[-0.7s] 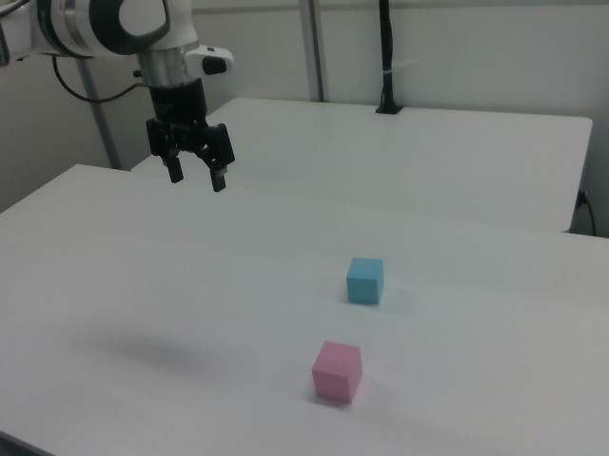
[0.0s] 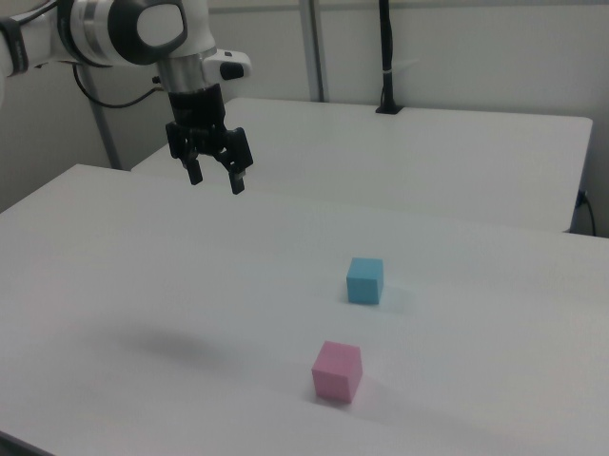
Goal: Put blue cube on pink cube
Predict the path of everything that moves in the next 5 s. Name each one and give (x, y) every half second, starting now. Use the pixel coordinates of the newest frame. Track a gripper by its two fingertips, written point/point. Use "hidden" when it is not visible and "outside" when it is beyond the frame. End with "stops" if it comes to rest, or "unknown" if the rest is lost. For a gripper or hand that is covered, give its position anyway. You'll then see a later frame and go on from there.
blue cube: (365, 280) (365, 280) (365, 280) (365, 280) (365, 280) (365, 280) (365, 280) (365, 280) (365, 280) (365, 280) (360, 262)
black robot gripper: (197, 182)/(239, 192) (200, 182)/(241, 191) (202, 181)/(244, 191) (205, 180)/(246, 190) (205, 180)/(246, 189) (228, 183)/(271, 192) (255, 188)/(298, 196) (283, 196)/(327, 203) (326, 241)/(372, 244) (337, 274)/(381, 278) (335, 260)/(377, 268)

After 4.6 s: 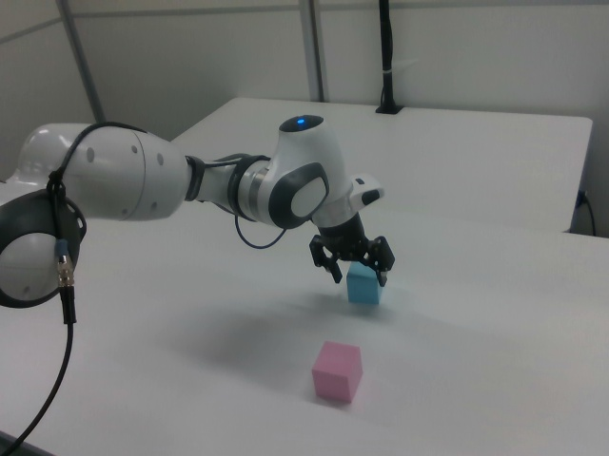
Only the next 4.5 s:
blue cube: (365, 280) (359, 257) (352, 233) (347, 234) (342, 276) (338, 319) (335, 344) stops
black robot gripper: (339, 281)/(383, 285) (334, 255)/(375, 263) (329, 228)/(367, 240) (324, 227)/(362, 241) (320, 269)/(359, 282) (316, 312)/(357, 324) (295, 316)/(339, 326) (250, 261)/(296, 270) (204, 207)/(253, 214) (179, 176)/(228, 182)

